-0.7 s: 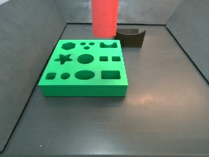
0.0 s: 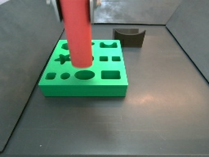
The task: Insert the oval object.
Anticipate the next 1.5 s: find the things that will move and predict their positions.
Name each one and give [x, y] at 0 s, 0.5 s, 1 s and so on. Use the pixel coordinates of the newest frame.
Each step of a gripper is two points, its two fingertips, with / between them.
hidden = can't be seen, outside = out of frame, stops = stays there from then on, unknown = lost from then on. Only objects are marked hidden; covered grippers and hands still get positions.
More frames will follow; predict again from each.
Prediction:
red oval peg: [78, 30] [81, 40] [83, 49] [82, 58]
robot gripper: [61, 22]/[92, 23] [65, 33]/[94, 34] [68, 44]/[96, 45] [67, 52]/[94, 54]

